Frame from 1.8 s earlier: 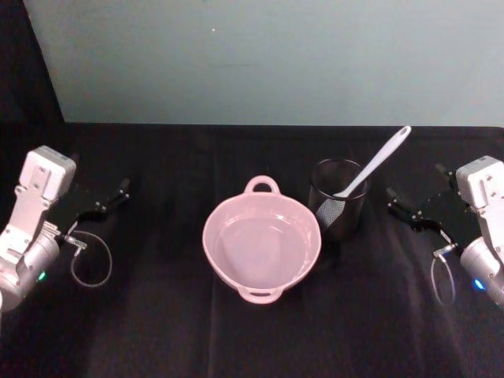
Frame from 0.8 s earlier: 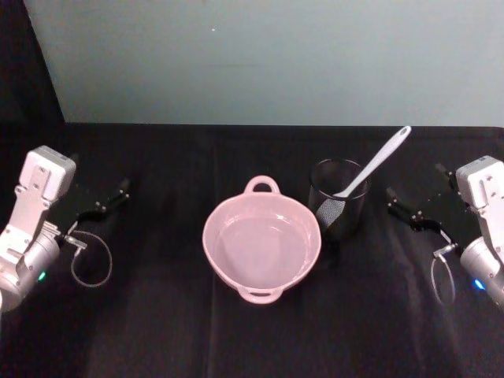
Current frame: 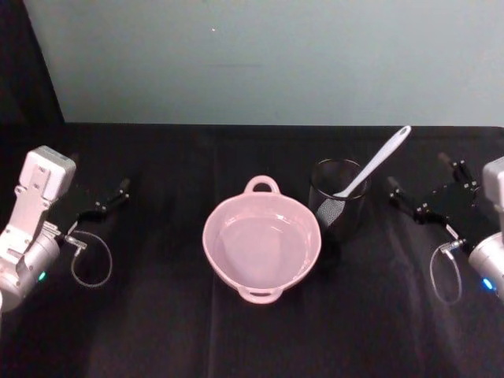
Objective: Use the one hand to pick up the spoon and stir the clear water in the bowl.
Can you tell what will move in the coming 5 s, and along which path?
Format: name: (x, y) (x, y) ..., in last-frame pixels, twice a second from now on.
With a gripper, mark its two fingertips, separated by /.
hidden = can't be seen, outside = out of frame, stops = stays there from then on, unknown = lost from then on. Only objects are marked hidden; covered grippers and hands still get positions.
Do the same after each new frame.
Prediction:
white silicone spoon: (362, 176) (362, 176) (362, 176) (362, 176) (362, 176) (362, 176) (362, 176) (367, 169) (365, 126) (335, 116) (274, 150)
robot's right gripper: (390, 180)/(438, 157) (395, 145)/(437, 139) (388, 132)/(422, 142) (371, 135)/(405, 146) (366, 135)/(399, 145) (371, 136)/(394, 143) (380, 139)/(388, 142) (382, 131)/(388, 131) (373, 86)/(380, 83) (341, 45)/(348, 40) (263, 108)/(268, 103)

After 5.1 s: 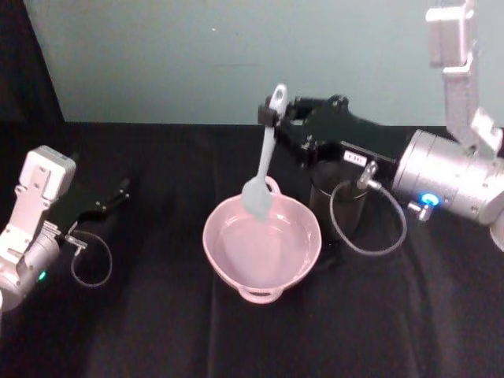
white silicone spoon: (266, 154) (260, 185) (253, 217) (237, 217) (232, 200) (252, 190) (269, 195) (275, 208) (264, 222) (267, 201) (267, 188)
robot's right gripper: (261, 116)/(266, 110) (269, 155)/(274, 150) (249, 184)/(253, 178) (224, 184)/(228, 178) (220, 166)/(225, 161) (245, 155)/(250, 150) (266, 165)/(271, 160) (276, 184)/(281, 179) (254, 202)/(258, 196) (238, 174)/(243, 168) (270, 158)/(274, 153)

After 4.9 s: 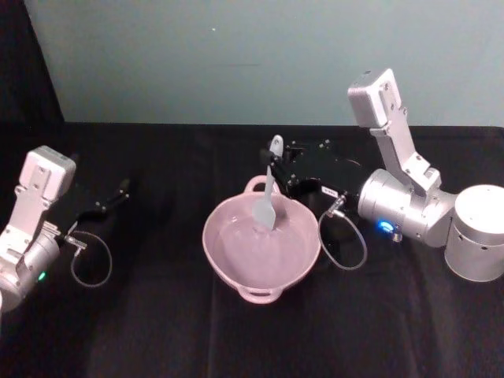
white silicone spoon: (269, 184) (259, 201) (249, 217) (245, 203) (269, 191) (274, 209) (261, 211) (246, 207) (260, 193) (278, 194) (268, 211)
robot's right gripper: (264, 156)/(269, 151) (276, 181)/(281, 175) (251, 196)/(255, 190) (236, 180)/(240, 174) (264, 162)/(268, 156) (271, 181)/(276, 175) (245, 201)/(249, 195) (230, 185)/(234, 179) (254, 159)/(259, 154) (276, 166)/(281, 161) (266, 190)/(271, 184)

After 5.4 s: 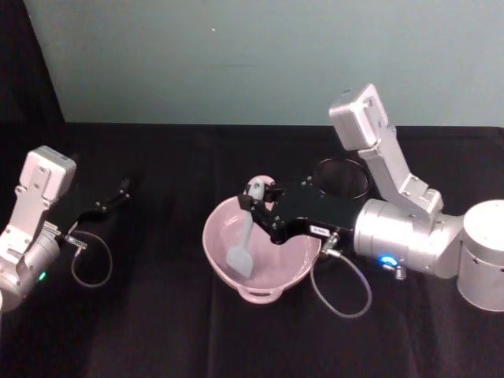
white silicone spoon: (247, 228) (235, 203) (267, 183) (272, 206) (258, 222) (241, 212) (253, 194) (268, 199) (275, 217) (258, 217) (242, 205)
robot's right gripper: (241, 202)/(246, 196) (230, 174)/(235, 169) (261, 152)/(266, 147) (273, 178)/(278, 172) (252, 201)/(257, 195) (230, 183)/(235, 177) (246, 162)/(251, 157) (274, 164)/(279, 159) (267, 190)/(272, 184) (252, 189)/(257, 183) (233, 178)/(239, 173)

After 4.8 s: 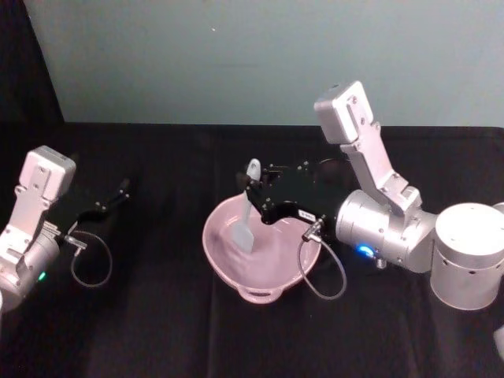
white silicone spoon: (246, 207) (235, 202) (240, 187) (294, 143) (349, 124) (390, 124) (373, 134) (370, 152) (366, 161) (365, 168) (364, 170)
robot's right gripper: (241, 180)/(246, 175) (225, 174)/(231, 169) (232, 154)/(238, 149) (298, 103)/(305, 100) (385, 73)/(392, 74) (413, 82)/(420, 83) (396, 94)/(402, 96) (394, 113)/(399, 115) (391, 124)/(396, 127) (389, 132)/(394, 135) (386, 138)/(391, 141)

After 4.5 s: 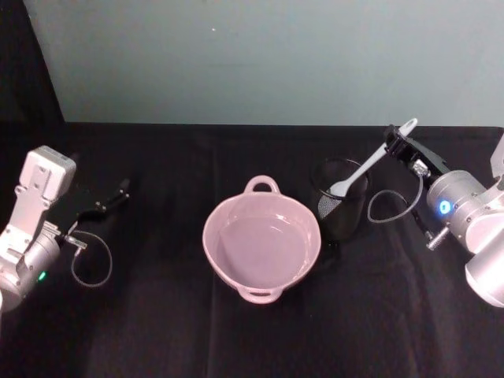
robot's right gripper: (389, 132)/(394, 135) (386, 138)/(391, 141) (385, 139)/(390, 142) (376, 134)/(398, 144) (368, 131)/(409, 145) (381, 140)/(426, 150) (397, 160)/(447, 164) (419, 183)/(470, 185) (418, 191)/(469, 191) stops

